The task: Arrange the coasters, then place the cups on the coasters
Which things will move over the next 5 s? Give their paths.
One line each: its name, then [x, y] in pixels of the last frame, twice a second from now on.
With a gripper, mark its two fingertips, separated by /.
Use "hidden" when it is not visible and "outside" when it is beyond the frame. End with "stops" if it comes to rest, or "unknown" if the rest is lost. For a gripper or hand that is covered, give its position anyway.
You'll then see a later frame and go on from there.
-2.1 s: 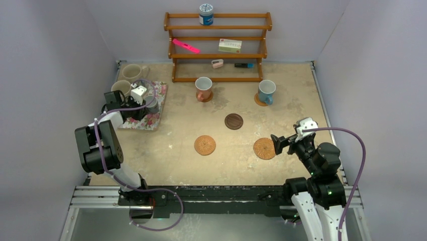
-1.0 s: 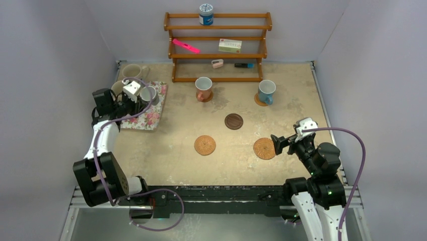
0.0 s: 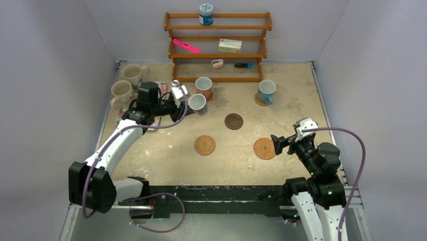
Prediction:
small grey mug: [197, 105] [214, 106] [228, 109] [231, 110] [231, 116] stops
robot's left gripper: [192, 108]/[193, 111] [209, 111]/[210, 114] [220, 112]/[221, 114] [223, 113]/[224, 116] [224, 118]/[225, 120] stops

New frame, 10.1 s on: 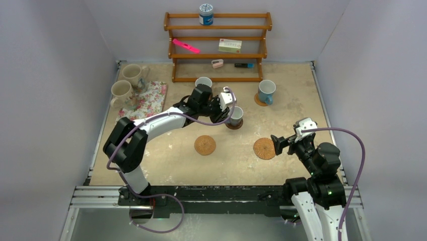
robot's left gripper: [228, 114]/[230, 118] [227, 111]/[229, 116] [223, 103]/[228, 114] [218, 100]/[229, 116] [219, 98]/[229, 114] [214, 92]/[225, 109] [200, 83]/[214, 100] [171, 82]/[189, 96] [154, 90]/[174, 99] [134, 89]/[156, 93] [125, 90]/[148, 91]

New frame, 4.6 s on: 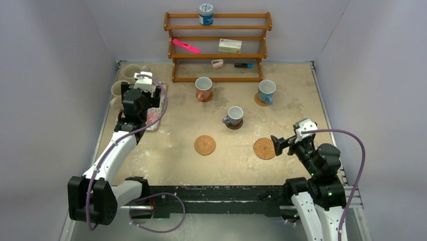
robot's left gripper: [131, 90]/[153, 92] [125, 91]/[147, 92] [125, 95]/[146, 95] [110, 97]/[131, 94] [109, 97]/[129, 94] [111, 99]/[128, 96] [109, 102]/[126, 99] [109, 76]/[130, 76] [128, 62]/[146, 66] [135, 68]/[148, 71] [139, 73]/[148, 75]

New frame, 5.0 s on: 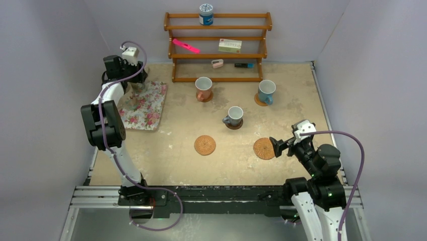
tall cream mug with blue pattern: [136, 77] [136, 77] [139, 79] [144, 86] [149, 93] [151, 101] [150, 107] [148, 110] [147, 111] [146, 109] [155, 109]
robot's left gripper: [139, 73]/[147, 74] [142, 73]/[144, 74] [145, 75]/[147, 75] [149, 85]/[151, 86] [153, 93]/[154, 94] [154, 101]/[155, 102] [152, 106]/[152, 108] [150, 109]/[151, 110] [150, 109]/[151, 111] [148, 104]/[149, 105] [156, 102]/[157, 103]

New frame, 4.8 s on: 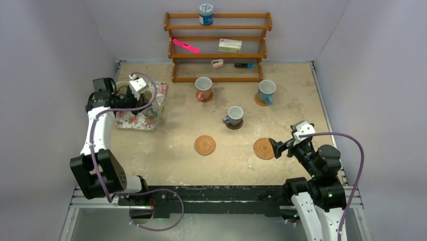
tall cream mug with blue pattern: [147, 107] [172, 115] [184, 123] stops
robot's left gripper: [151, 102]/[152, 103] [176, 110]/[177, 112] [186, 121]/[187, 123] [186, 117]/[187, 124] [179, 111]/[184, 127] [159, 109]/[172, 127] [150, 111]/[166, 125] [142, 112]/[161, 125] stops
robot's right gripper: [270, 137]/[290, 125] [270, 137]/[290, 125] [270, 137]/[290, 125] [270, 137]/[290, 125] [266, 140]/[284, 126] [256, 131]/[269, 114] [229, 122]/[236, 103] [201, 124]/[206, 105] [195, 124]/[201, 108] [195, 127]/[200, 115] [192, 127]/[196, 117]

